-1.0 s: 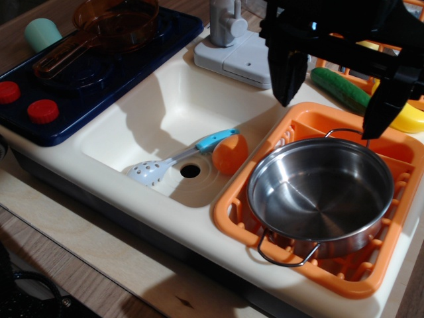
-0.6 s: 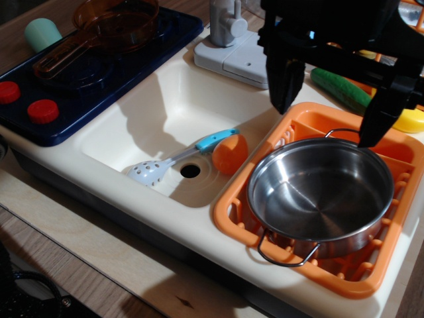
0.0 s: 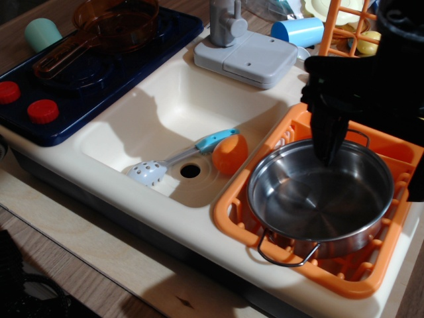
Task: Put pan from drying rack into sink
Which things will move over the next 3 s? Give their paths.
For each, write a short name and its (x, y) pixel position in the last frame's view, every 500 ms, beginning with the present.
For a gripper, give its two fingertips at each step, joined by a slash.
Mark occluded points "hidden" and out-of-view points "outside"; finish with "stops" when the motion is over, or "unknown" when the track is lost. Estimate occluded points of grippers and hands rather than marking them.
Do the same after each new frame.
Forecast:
steel pan with two handles: (320, 197) (320, 197) (320, 197) (317, 196) (307, 187) (263, 138) (199, 114)
black robot gripper: (327, 164)/(415, 200) (329, 186)/(414, 221) (332, 209)/(409, 246) (351, 229)/(379, 243) (356, 222)/(374, 229) (308, 177)/(324, 185) (238, 154)/(250, 160)

